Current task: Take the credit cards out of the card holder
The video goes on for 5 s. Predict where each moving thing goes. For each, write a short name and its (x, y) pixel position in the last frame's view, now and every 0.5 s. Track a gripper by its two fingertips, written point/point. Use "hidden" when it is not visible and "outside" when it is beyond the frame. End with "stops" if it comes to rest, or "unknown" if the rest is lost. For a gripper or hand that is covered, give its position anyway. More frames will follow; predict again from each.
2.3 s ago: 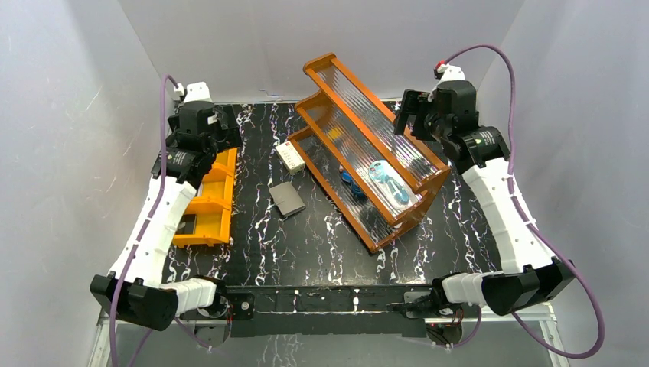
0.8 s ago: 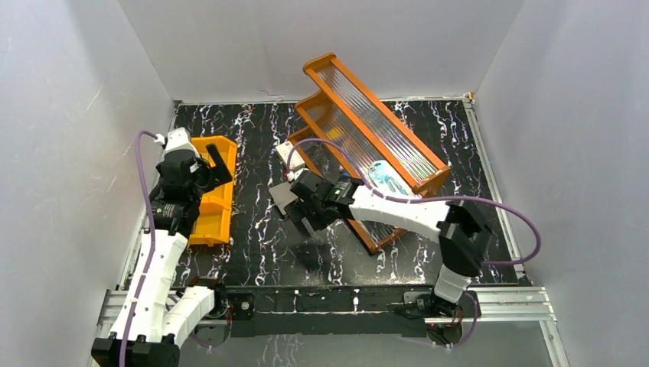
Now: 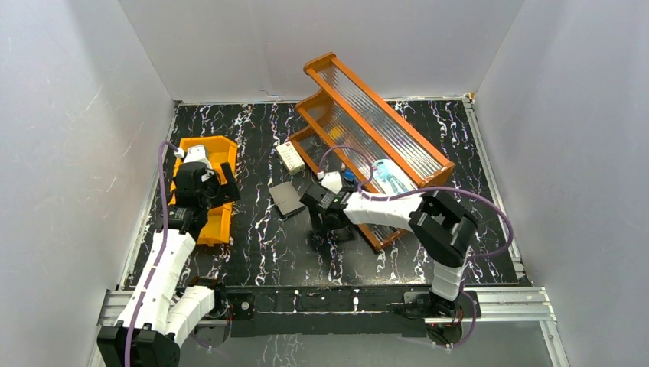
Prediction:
orange wooden shelf rack: (371, 152) (385, 137) (400, 122) (402, 112) (403, 101) stops
yellow three-compartment bin: (206, 191) (206, 191) (206, 191) (206, 191) (206, 191) (206, 191) (205, 191) (204, 191) (206, 191) (214, 195) (227, 200)
light blue oval package: (393, 180) (415, 163) (437, 145) (442, 124) (444, 99) stops
robot's left gripper: (206, 194)/(235, 187) (211, 198)/(239, 192) (214, 198)/(242, 192) (217, 199)/(245, 193) (218, 199)/(246, 194) (220, 199)/(248, 195) (221, 186)/(248, 182) (221, 158)/(248, 154) (226, 159)/(251, 156) (243, 164)/(263, 161) (262, 174)/(279, 172)
robot's right gripper: (324, 225)/(351, 220) (362, 209)/(389, 209) (384, 203)/(411, 210) (408, 199)/(432, 215) (414, 174)/(436, 189) (409, 150)/(431, 163) (396, 165)/(416, 179) (388, 173)/(408, 185) (385, 185)/(404, 197) (384, 189)/(403, 202) (383, 191)/(402, 204)

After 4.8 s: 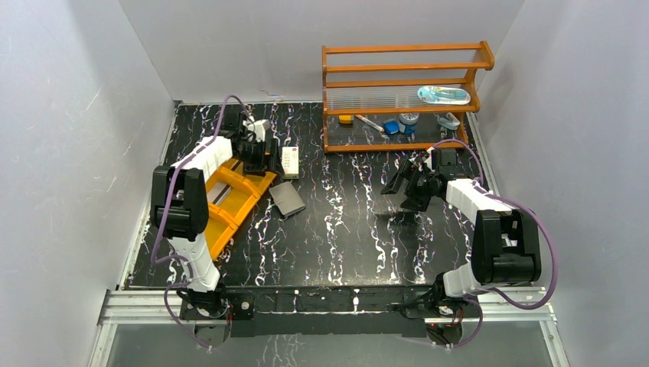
yellow three-compartment bin: (224, 200) (234, 201) (235, 201) (235, 201) (238, 200) (250, 199) (273, 200) (292, 200) (300, 199) stops
grey card holder: (287, 199) (296, 203) (296, 203) (296, 203) (298, 203) (306, 210) (320, 223) (328, 235) stops
small white box: (289, 162) (298, 165) (298, 166) (298, 166) (298, 166) hidden (329, 170) hidden (366, 165) (366, 165) hidden
robot's left gripper: (268, 174)/(285, 174) (290, 180)/(305, 183) (293, 182)/(311, 187) (277, 171)/(300, 176) (288, 178)/(307, 181) (308, 186)/(323, 193) (338, 204)/(350, 214) (358, 212)/(369, 224) (354, 184)/(370, 200) (250, 172)/(277, 169) (234, 186)/(257, 175)
robot's right gripper: (382, 191)/(401, 204) (382, 195)/(400, 208) (382, 197)/(401, 210) (382, 197)/(401, 210) (382, 197)/(401, 210) (384, 197)/(403, 210) (393, 194)/(414, 208) (402, 191)/(424, 207) (390, 193)/(410, 206) (355, 183)/(379, 189) (353, 178)/(378, 180)

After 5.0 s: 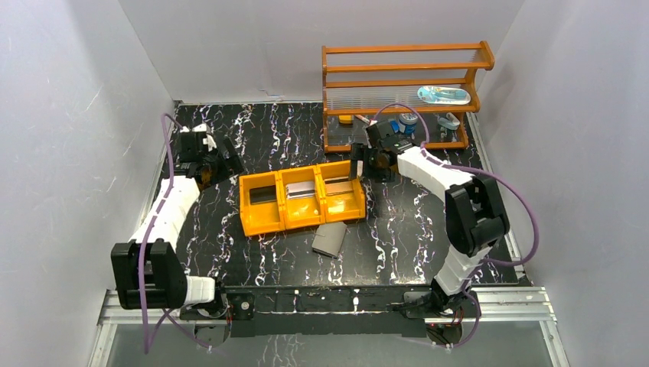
grey card holder: (329, 239) (329, 239) (329, 239) (329, 239) (329, 239) (329, 241) (332, 249) (337, 260) stops
robot's left gripper: (221, 179)/(246, 168) (250, 191)/(269, 181) (258, 185)/(275, 175) (232, 177)/(255, 169) (224, 202)/(250, 194) stops
robot's right gripper: (350, 177)/(376, 180) (358, 180)/(383, 182) (364, 179)/(389, 183) (360, 192)/(386, 199) (325, 228)/(354, 234) (311, 228)/(338, 234) (319, 246)/(341, 248) (322, 250)/(350, 251) (320, 255)/(346, 257) (324, 254)/(340, 255) (324, 254)/(335, 254)

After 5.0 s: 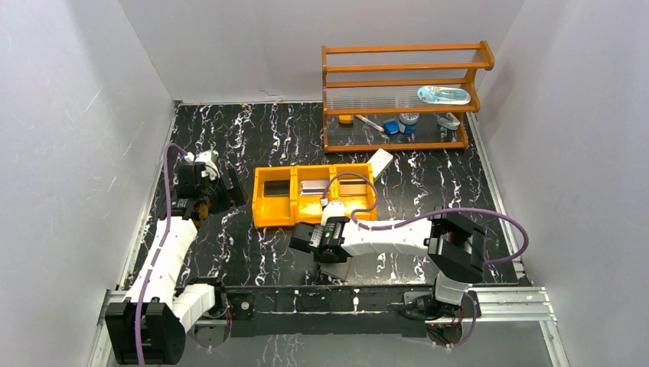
robot's left gripper: (222, 204)/(248, 196) (221, 204)/(247, 197) (213, 209)/(240, 199) (212, 211)/(239, 200) (213, 211)/(239, 200) (217, 209)/(243, 199) (232, 204)/(256, 197) (248, 207)/(267, 201) (260, 206)/(276, 198) (254, 200)/(275, 191) (239, 207)/(261, 195)
robot's right gripper: (324, 254)/(337, 255) (316, 257)/(339, 256) (325, 262)/(340, 261) (333, 257)/(333, 257) (317, 254)/(317, 254) (341, 260)/(349, 263) (337, 242)/(355, 244) (327, 218)/(344, 220) (332, 212)/(348, 214) (334, 214)/(352, 215) (323, 250)/(341, 248)

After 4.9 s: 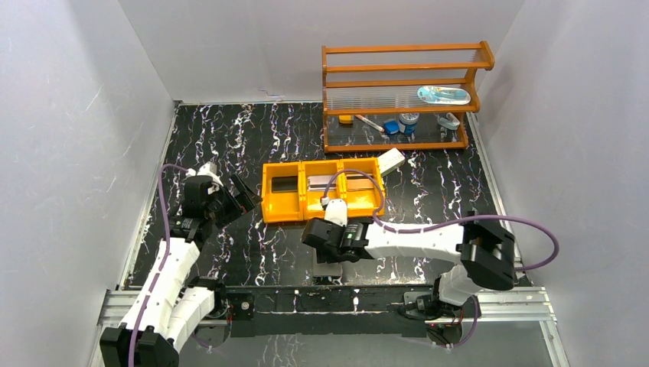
robot's left gripper: (240, 212)/(262, 199) (243, 218)/(263, 205) (261, 227)/(278, 216) (284, 242)/(301, 237) (294, 251)/(313, 249) (295, 250)/(313, 248) (295, 251)/(314, 249) (297, 250)/(316, 248) (298, 250)/(317, 248) (297, 250)/(316, 249) (280, 236)/(302, 234)
robot's right gripper: (322, 254)/(337, 253) (325, 256)/(338, 255) (329, 255)/(337, 255) (330, 254)/(336, 255) (328, 253)/(335, 255) (334, 253)/(344, 254) (345, 253)/(356, 254) (349, 252)/(359, 253) (349, 252)/(355, 253) (351, 253)/(352, 253) (345, 243)/(345, 243)

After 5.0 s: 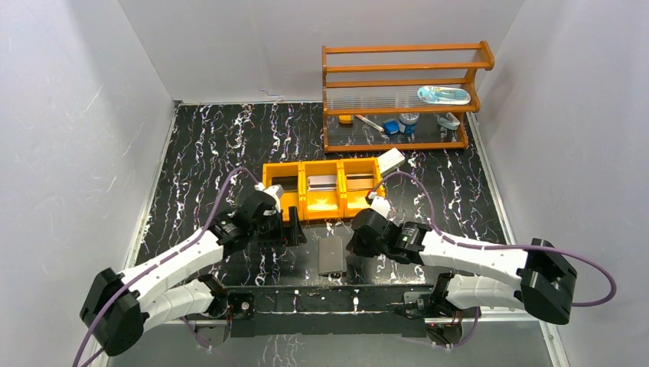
grey card holder: (332, 255) (318, 251) (317, 251) (322, 251) (325, 251) (326, 251) (326, 251) (326, 252) stops
robot's left gripper: (285, 242)/(307, 241) (263, 235)/(288, 231) (265, 236)/(289, 231) (300, 236)/(319, 236) (308, 243)/(326, 243) (311, 244)/(330, 244) (314, 247)/(331, 246) (325, 247)/(340, 247) (343, 255)/(353, 256) (342, 258)/(350, 259) (338, 263)/(344, 264)
robot's right gripper: (349, 247)/(349, 247) (318, 236)/(319, 236) (322, 235)/(322, 235) (354, 249)/(354, 249) (355, 251)/(356, 251) (353, 251)/(353, 251) (353, 252)/(354, 252) (354, 254)/(355, 254) (356, 248)/(362, 250) (359, 237)/(363, 239) (342, 239)/(344, 240)

